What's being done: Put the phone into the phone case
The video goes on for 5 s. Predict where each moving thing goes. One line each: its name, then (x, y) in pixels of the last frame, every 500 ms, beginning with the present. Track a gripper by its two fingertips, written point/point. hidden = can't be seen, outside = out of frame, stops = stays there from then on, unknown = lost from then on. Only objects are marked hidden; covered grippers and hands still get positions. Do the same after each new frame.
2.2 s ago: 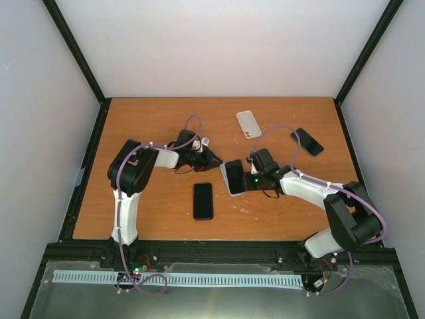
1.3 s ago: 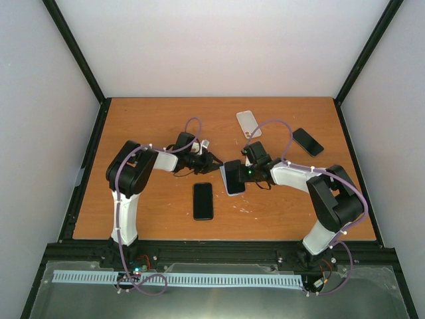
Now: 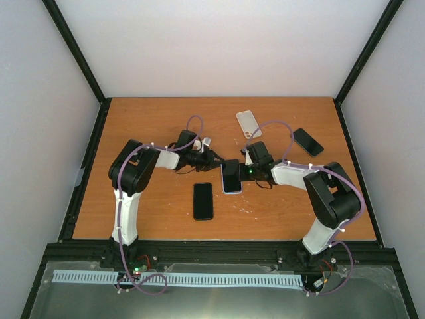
black phone: (231, 176) (234, 177) (231, 177) (229, 179) (226, 178) (224, 178) (224, 178) (225, 179) (225, 174) (223, 167) (221, 167)
lavender phone case: (231, 177) (233, 179) (231, 179) (228, 180) (226, 179) (225, 179) (225, 180) (225, 180) (225, 175) (223, 168) (221, 167)
robot's left gripper: (221, 166)/(225, 163) (222, 170)/(227, 167) (221, 173)/(225, 170) (220, 176)/(225, 173) (219, 177)/(226, 173) (219, 177)/(226, 173) (218, 177)/(226, 173) (218, 177)/(225, 173) (211, 173)/(220, 168) (210, 170)/(214, 168) (213, 172)/(214, 172)
robot's right gripper: (235, 174)/(239, 173) (234, 179)/(245, 180) (228, 177)/(238, 180) (228, 177)/(237, 182) (227, 175)/(234, 180) (225, 174)/(230, 179) (228, 178)/(229, 179) (228, 179)/(231, 181) (230, 175)/(232, 176) (229, 168)/(229, 168) (226, 167)/(227, 167)

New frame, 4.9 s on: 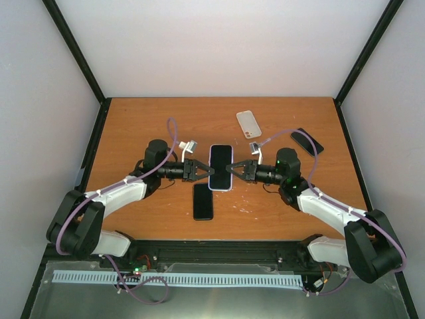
black phone: (220, 167) (222, 166) (224, 163) (223, 163) (220, 163) (218, 161) (216, 159) (214, 158) (216, 160) (213, 163) (212, 172)
lavender phone case: (220, 167) (222, 166) (224, 163) (223, 163) (220, 163) (218, 161) (216, 160) (214, 158) (216, 161) (213, 164) (212, 173)
robot's left gripper: (212, 173)/(214, 172) (214, 171)/(215, 171) (215, 168)/(215, 167) (215, 168)/(216, 168) (213, 169)/(214, 169) (215, 169)/(215, 169) (214, 168)/(215, 168) (213, 167)/(214, 166) (214, 167)/(214, 166) (212, 169)/(213, 168) (209, 180)/(210, 181)
robot's right gripper: (227, 168)/(227, 168) (226, 166)/(228, 169) (226, 179)/(227, 180) (227, 178)/(230, 182) (229, 181)/(229, 181) (224, 175)/(227, 178) (220, 178)/(222, 180) (219, 178)/(220, 178) (222, 182)/(224, 180) (226, 182)/(236, 177) (223, 167)/(234, 166)

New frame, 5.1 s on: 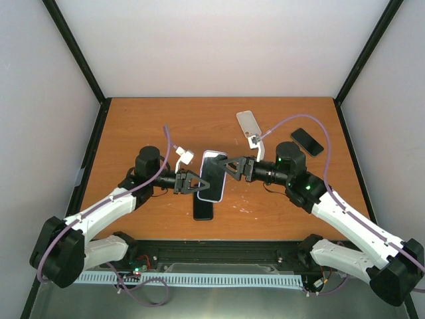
black phone: (212, 176) (212, 178) (213, 178) (215, 174) (215, 166) (215, 162) (216, 162) (218, 170) (226, 195) (228, 202) (230, 203)
lavender phone case: (212, 176) (212, 178) (213, 178) (215, 174) (215, 166) (215, 162) (216, 162) (219, 170) (227, 195) (229, 202) (230, 203)
robot's left gripper: (210, 185)/(210, 186) (210, 186)/(210, 187) (211, 181)/(211, 182) (212, 179)/(212, 180) (212, 171)/(213, 171) (212, 166)/(213, 166) (212, 165)/(213, 165) (205, 164)/(214, 165) (192, 164)/(208, 165) (187, 164)/(204, 166) (180, 157)/(199, 161)
robot's right gripper: (220, 163)/(229, 162) (222, 160)/(222, 159) (222, 161)/(224, 160) (226, 159)/(227, 159) (222, 171)/(227, 172) (222, 175)/(223, 175) (223, 174)/(223, 174) (225, 177)/(226, 178) (233, 204)/(234, 204) (234, 209)/(238, 210) (241, 185)/(251, 188)

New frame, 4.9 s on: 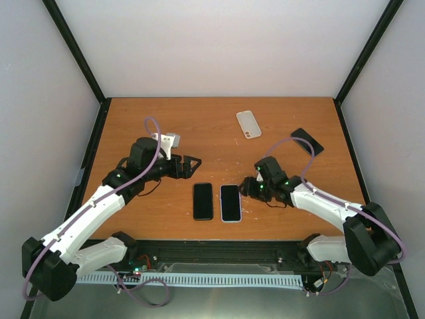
black phone: (307, 142) (307, 142) (307, 142) (307, 142) (306, 143) (302, 150) (298, 160) stops
white phone case: (249, 124) (249, 124) (249, 124) (249, 124) (249, 124) (249, 124) (249, 124) (249, 124) (249, 127) (252, 150) (260, 183)
robot's left gripper: (181, 158)/(200, 161) (176, 158)/(197, 163) (176, 159)/(196, 166) (175, 158)/(196, 166) (175, 158)/(195, 166) (169, 155)/(190, 162) (168, 155)/(189, 161) stops
robot's right gripper: (239, 188)/(250, 192) (266, 143)/(275, 145) (277, 125)/(289, 126) (293, 126)/(313, 128) (290, 126)/(308, 132) (268, 141)/(284, 146) (268, 148)/(277, 150) (260, 123)/(266, 124) (256, 128)/(257, 128) (257, 162)/(257, 162) (268, 187)/(271, 187)

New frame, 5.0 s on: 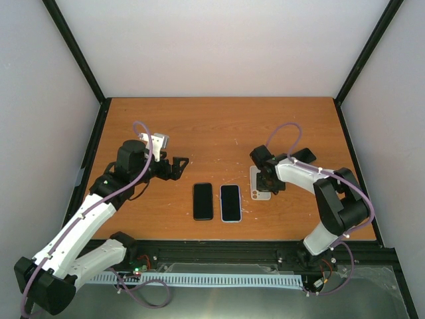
black phone: (298, 160) (298, 160) (298, 160) (298, 160) (299, 159) (299, 160) (297, 164) (287, 171) (274, 171) (260, 175) (260, 179)
robot's right gripper: (269, 187)/(270, 187) (277, 166)/(295, 174) (296, 156)/(307, 173) (296, 154)/(304, 171) (295, 151)/(304, 167) (295, 153)/(304, 167) (292, 158)/(305, 169) (278, 166)/(294, 173) (264, 163)/(280, 167) (250, 173)/(266, 175) (250, 176)/(267, 179)

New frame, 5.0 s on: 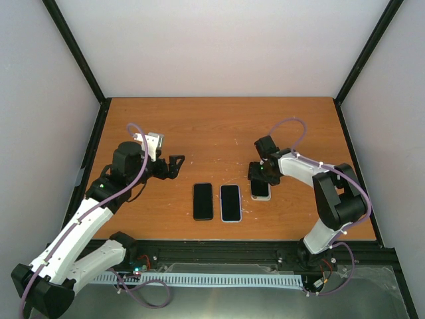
black phone: (230, 203) (230, 203) (230, 203) (230, 203) (230, 203) (230, 203) (229, 203) (226, 205) (223, 205) stops
lavender phone case: (230, 203) (230, 203) (230, 203) (230, 203) (230, 203) (230, 203) (229, 204) (226, 205) (223, 205) stops
black phone: (260, 179) (260, 179) (261, 182) (260, 182) (258, 182) (253, 182) (247, 183) (243, 185) (239, 184) (237, 185) (235, 184)
white phone case: (260, 183) (261, 183) (261, 183) (260, 183) (258, 183) (253, 183) (248, 184) (243, 186) (239, 185) (237, 186) (236, 185)
robot's left gripper: (160, 151)/(183, 157) (160, 151)/(183, 157) (160, 152)/(183, 157) (160, 152)/(183, 157) (175, 156)/(193, 158) (196, 163)/(207, 161) (215, 172)/(224, 169) (224, 175)/(231, 172) (228, 179)/(232, 178) stops
robot's right gripper: (250, 177)/(267, 179) (251, 176)/(267, 179) (252, 178)/(269, 182) (251, 176)/(270, 181) (256, 176)/(273, 182) (244, 170)/(256, 178) (247, 178)/(258, 185) (248, 185)/(254, 190) (243, 182)/(248, 188) (242, 183)/(246, 189) (238, 181)/(242, 187)

